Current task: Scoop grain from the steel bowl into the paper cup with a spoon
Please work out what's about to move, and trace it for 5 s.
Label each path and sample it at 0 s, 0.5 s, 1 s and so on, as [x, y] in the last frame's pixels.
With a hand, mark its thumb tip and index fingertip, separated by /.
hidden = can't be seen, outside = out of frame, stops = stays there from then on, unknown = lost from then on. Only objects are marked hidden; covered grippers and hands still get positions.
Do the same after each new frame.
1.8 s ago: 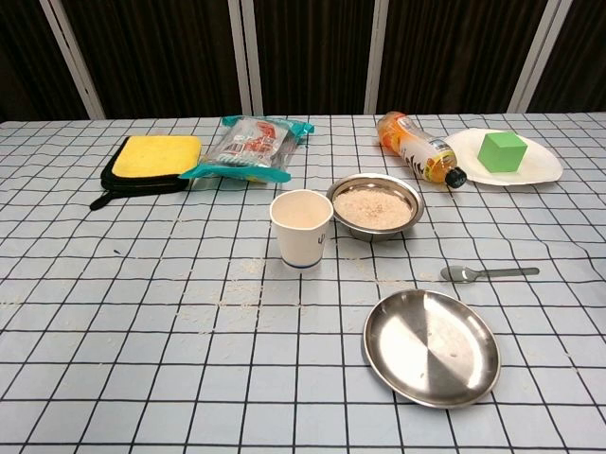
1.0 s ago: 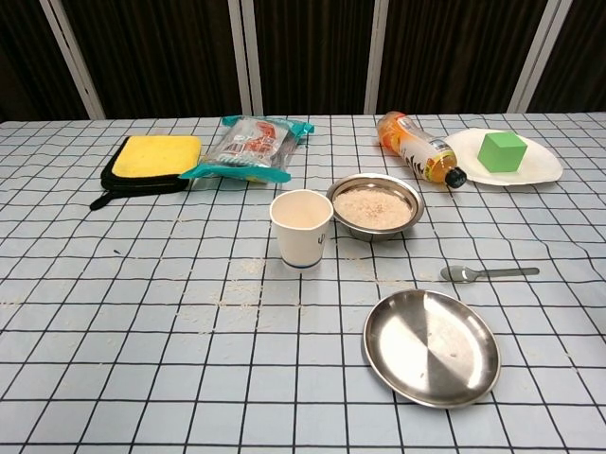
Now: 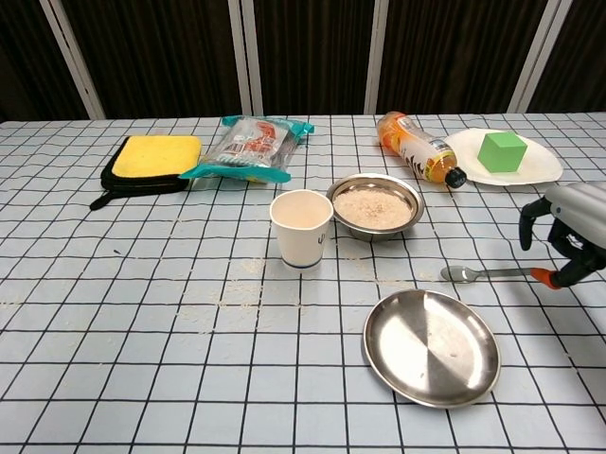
clear plastic spoon: [485, 273] [485, 273] [485, 273] [485, 273] [485, 273] [485, 273] [489, 267] [509, 189] [468, 172] [428, 167] [405, 172]
silver robot hand: [532, 271]/[526, 249] [534, 274]/[528, 253] [527, 277]/[523, 259] [519, 279]/[516, 263] [513, 278]/[511, 265] [513, 278]/[513, 269] [517, 271]/[517, 264] [538, 193]/[540, 184] [499, 169]/[500, 161] [452, 164]/[448, 153] [420, 167]/[418, 157]

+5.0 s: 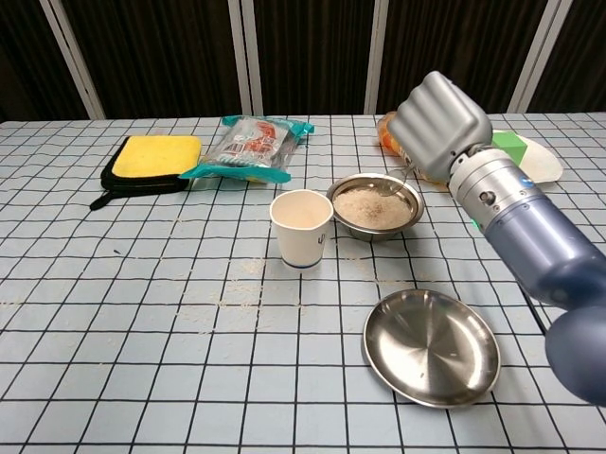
clear plastic spoon: [405, 172] [407, 184] [397, 197] [393, 204] [394, 201] [397, 206] [399, 199] [400, 196] [390, 185] [368, 185] [342, 194]
silver robot hand: [420, 167]/[418, 157] [420, 180]/[418, 168] [411, 194]/[408, 184] [413, 201]/[410, 190] [416, 198]/[412, 187] [417, 203]/[418, 194] [428, 196]/[431, 186] [427, 197]/[430, 188] [422, 186]/[425, 177] [402, 186]/[406, 176] [373, 191]/[374, 180]

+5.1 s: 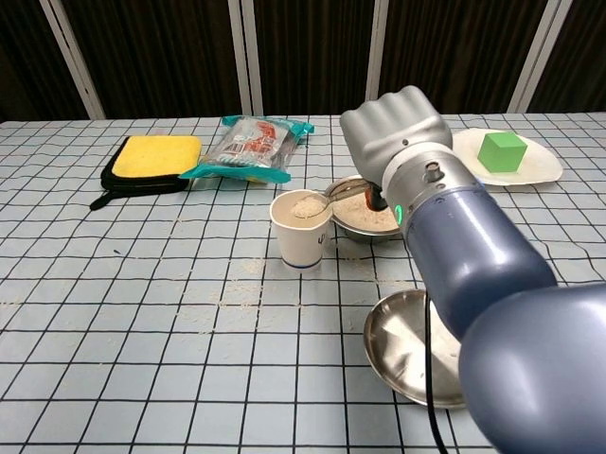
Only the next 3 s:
clear plastic spoon: [336, 196] [316, 185] [326, 177] [337, 170] [391, 166] [457, 228] [481, 323]
silver robot hand: [366, 191]/[367, 181] [344, 175]/[341, 164] [347, 166]/[343, 154] [363, 159]/[360, 147] [422, 159]/[419, 146] [491, 225]/[490, 212] [518, 319]/[515, 306]

